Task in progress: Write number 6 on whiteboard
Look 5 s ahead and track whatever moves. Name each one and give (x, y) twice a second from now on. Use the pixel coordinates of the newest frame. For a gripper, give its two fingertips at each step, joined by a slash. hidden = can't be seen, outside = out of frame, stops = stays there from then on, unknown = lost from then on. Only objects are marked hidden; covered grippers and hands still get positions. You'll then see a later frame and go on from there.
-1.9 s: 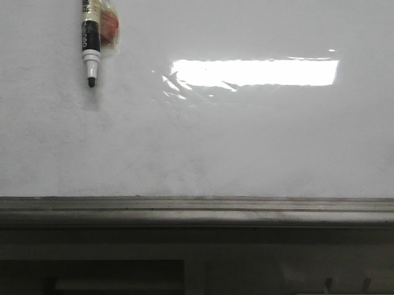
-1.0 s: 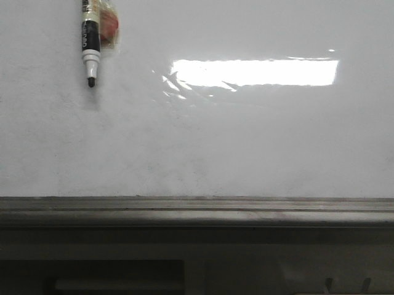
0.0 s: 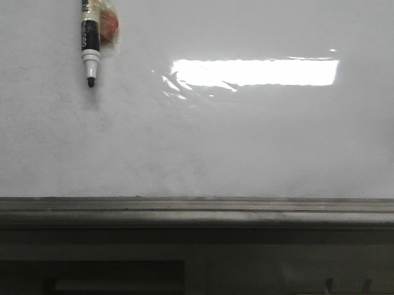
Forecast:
black whiteboard marker with taped red magnet: (93, 28) (93, 28) (93, 28) (93, 28) (98, 35) (84, 59) (73, 67) (67, 66) (65, 63) (60, 25) (92, 2)
left gripper: outside outside outside (96, 17)/(52, 49) (116, 43)/(94, 58) (91, 79)/(78, 87) (70, 98)/(63, 101) (60, 103)/(54, 105) (59, 100)/(53, 103) (41, 38)/(30, 39) (30, 1)/(15, 1)
right gripper: outside outside outside outside outside (371, 1)/(376, 12) outside (131, 1)/(147, 16) (100, 3)/(112, 26) outside outside

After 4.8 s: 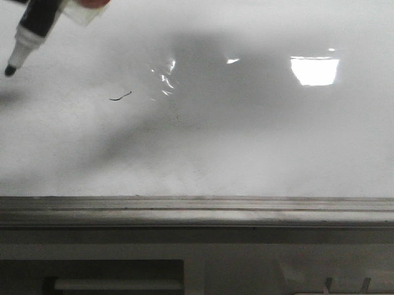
black whiteboard marker with taped red magnet: (57, 2) (146, 2) (236, 1) (248, 32) (242, 64) (245, 33) (230, 61) (190, 18) (172, 9) (152, 8) (124, 4)
left gripper: (30, 1)/(15, 1) outside outside outside outside outside outside outside (172, 32)/(149, 37) outside outside
right gripper: outside outside outside outside (267, 35)/(283, 41) (270, 4)/(286, 12) (260, 22)/(276, 31) outside outside outside outside

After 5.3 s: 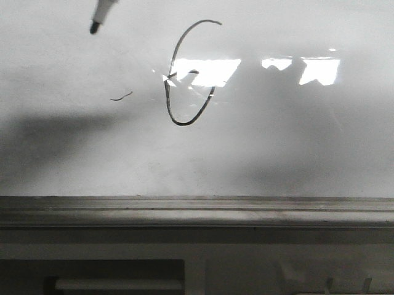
black whiteboard marker with taped red magnet: (107, 1) (12, 23) (36, 37) (54, 48) (50, 48) stops
left gripper: outside (27, 29)/(16, 36) (49, 48)/(36, 55) (66, 56)/(46, 65) (63, 22)/(19, 37) (60, 1)/(3, 20) outside outside outside outside outside

